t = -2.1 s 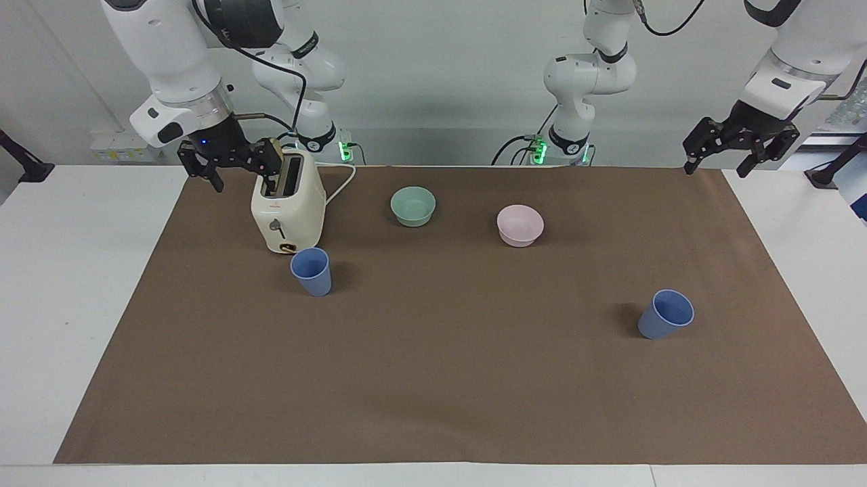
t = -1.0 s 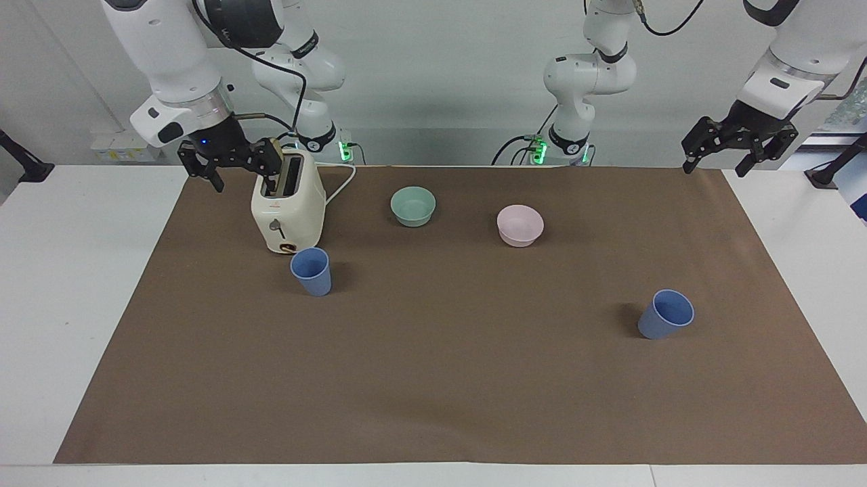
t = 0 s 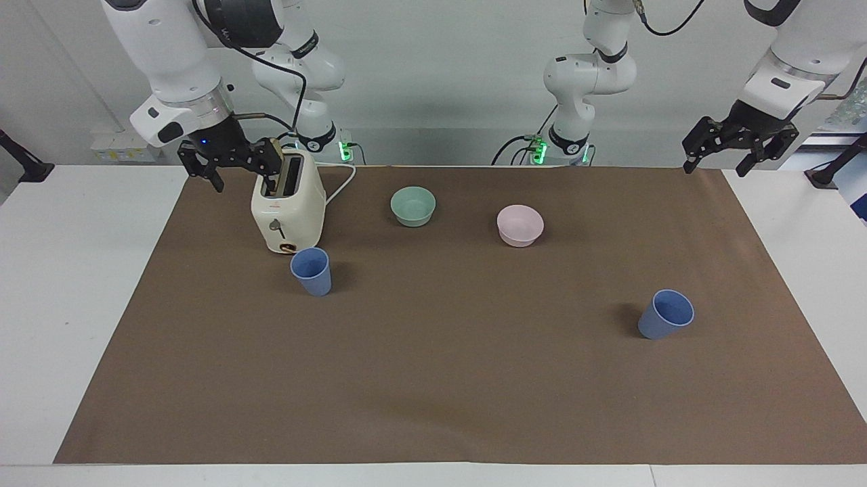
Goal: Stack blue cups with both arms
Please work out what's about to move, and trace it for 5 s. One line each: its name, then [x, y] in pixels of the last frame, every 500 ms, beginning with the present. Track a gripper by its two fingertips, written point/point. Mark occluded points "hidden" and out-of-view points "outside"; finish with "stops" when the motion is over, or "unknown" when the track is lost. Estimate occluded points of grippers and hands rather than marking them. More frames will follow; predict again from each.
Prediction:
blue plastic cup: [665, 314] [665, 314] [665, 314] [665, 314] [665, 314] [665, 314] [654, 308] [593, 292] [499, 279] [468, 275] [469, 275]
robot's left gripper: [692, 169]/[741, 172] [701, 172]/[750, 174] [707, 221]/[755, 221] [695, 290]/[740, 289] [685, 312]/[725, 310] [678, 314]/[702, 313] [686, 311]/[689, 311] [603, 294]/[606, 294] [499, 280]/[501, 280] [481, 276]/[485, 276] [468, 273]/[504, 274]
robot's right gripper: [223, 188]/[271, 187] [223, 188]/[271, 187] [223, 188]/[271, 187] [223, 188]/[271, 187] [223, 188]/[271, 187] [223, 188]/[271, 187] [223, 188]/[271, 187] [223, 188]/[271, 187] [220, 188]/[268, 187] [223, 196]/[270, 196] [239, 231]/[282, 230]

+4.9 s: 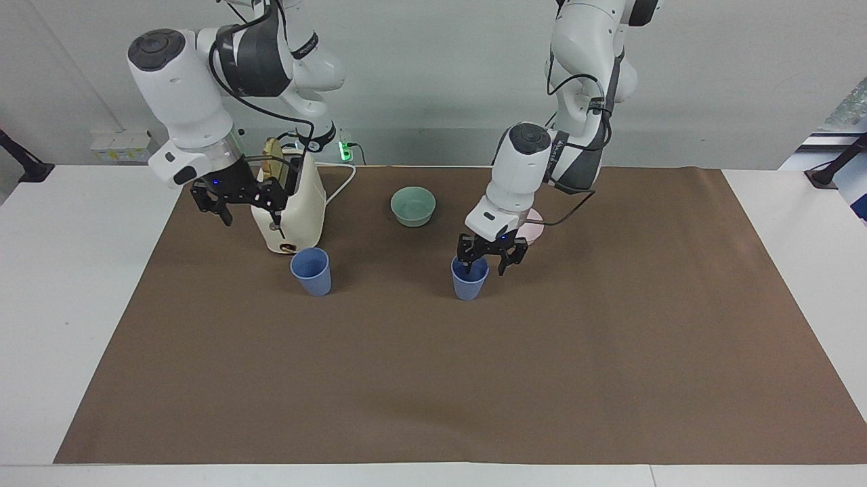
blue plastic cup: [312, 271] [312, 271] [312, 271] [314, 270] [329, 258] [392, 251] [433, 251] [472, 258] [470, 274] stops
robot's left gripper: [469, 274]/[498, 275] [516, 260]/[557, 262] [623, 229]/[667, 231] [694, 187]/[743, 189] [697, 181]/[747, 182] stops
robot's right gripper: [232, 222]/[277, 221] [268, 265]/[309, 265] [283, 275]/[319, 275] [296, 277]/[309, 277] [305, 261]/[306, 261] [390, 246]/[392, 247] [453, 241]/[454, 241] [456, 252]/[457, 253] [444, 254]/[471, 258] [420, 248]/[462, 257] [303, 205]/[351, 211]

